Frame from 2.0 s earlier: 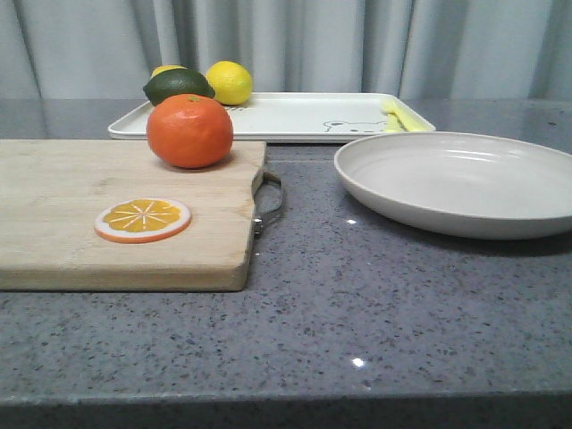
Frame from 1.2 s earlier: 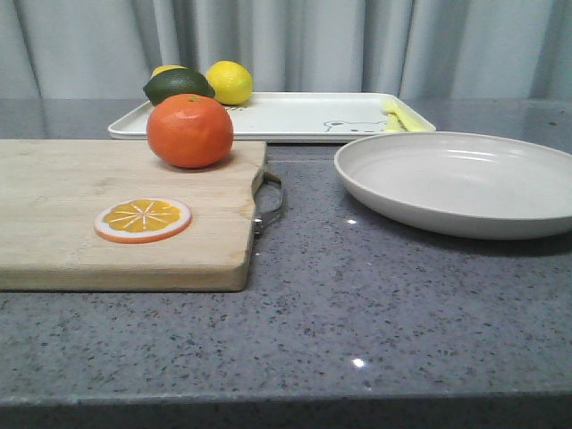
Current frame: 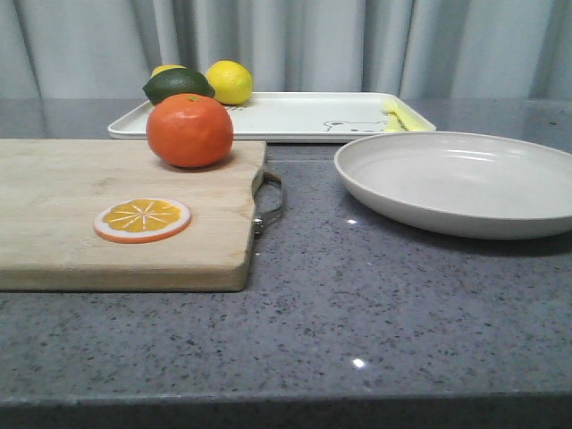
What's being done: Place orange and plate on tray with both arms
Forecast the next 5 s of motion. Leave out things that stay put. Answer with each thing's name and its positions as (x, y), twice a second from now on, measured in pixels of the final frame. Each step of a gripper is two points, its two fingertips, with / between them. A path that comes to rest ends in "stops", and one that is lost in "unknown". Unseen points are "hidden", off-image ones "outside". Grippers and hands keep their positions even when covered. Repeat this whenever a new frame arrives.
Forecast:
whole orange: (189, 131) (189, 131) (189, 131) (189, 131) (189, 131) (189, 131) (189, 131) (189, 131) (216, 81) (331, 79) (411, 113)
robot's left gripper: outside outside outside outside outside (154, 31)/(217, 21) (169, 97)/(229, 93) (173, 116)/(230, 114) (184, 89)/(230, 86) (318, 50)/(371, 44) (400, 107)/(459, 107)

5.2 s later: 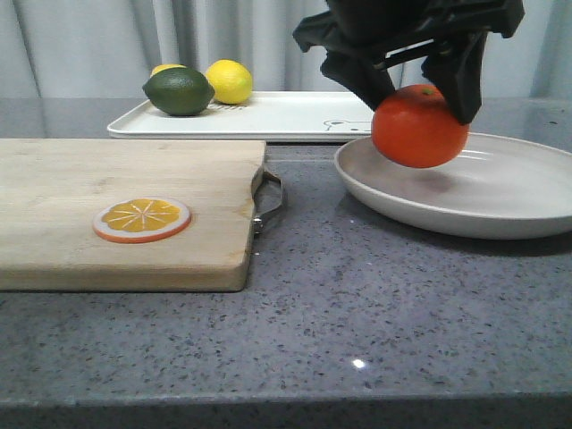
whole orange: (420, 126) (420, 151) (417, 152) (417, 152) (417, 152) (417, 152) (417, 152) (417, 152) (417, 152) (415, 151) (395, 118)
round white plate: (472, 185) (472, 185) (472, 185) (472, 185) (472, 185) (472, 185) (472, 185) (472, 185) (472, 185) (469, 182) (449, 148)
robot's left gripper: (403, 110)/(461, 110) (401, 122)/(471, 122) (406, 91)/(473, 86) outside outside outside outside stops
robot's right gripper: outside outside outside outside outside outside outside outside (556, 151)/outside (567, 166)/outside (570, 165)/outside

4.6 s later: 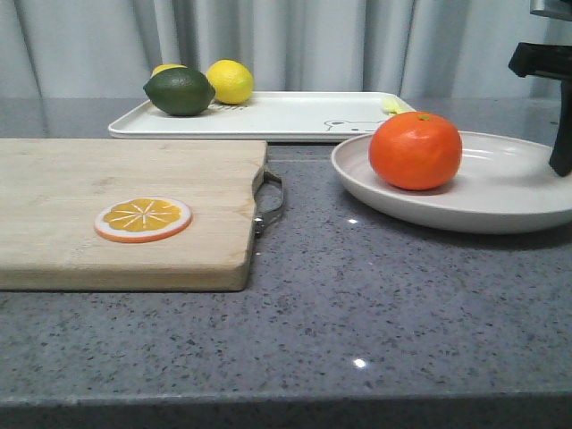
whole orange: (415, 150) (390, 110) (351, 72) (303, 54) (282, 65) (280, 74) (277, 83) (270, 89) (265, 94) stops
round white plate: (468, 181) (444, 140) (401, 98) (342, 77) (314, 85) (308, 93) (303, 100) (301, 105) stops
robot's right gripper: outside (570, 157)/outside (521, 69)/(525, 70) (428, 67)/(431, 68) (395, 81)/(398, 82) (384, 103)/(386, 104) (382, 105)/(385, 106) (378, 100)/(388, 105) (385, 80)/(402, 87) (411, 11)/(411, 11) outside

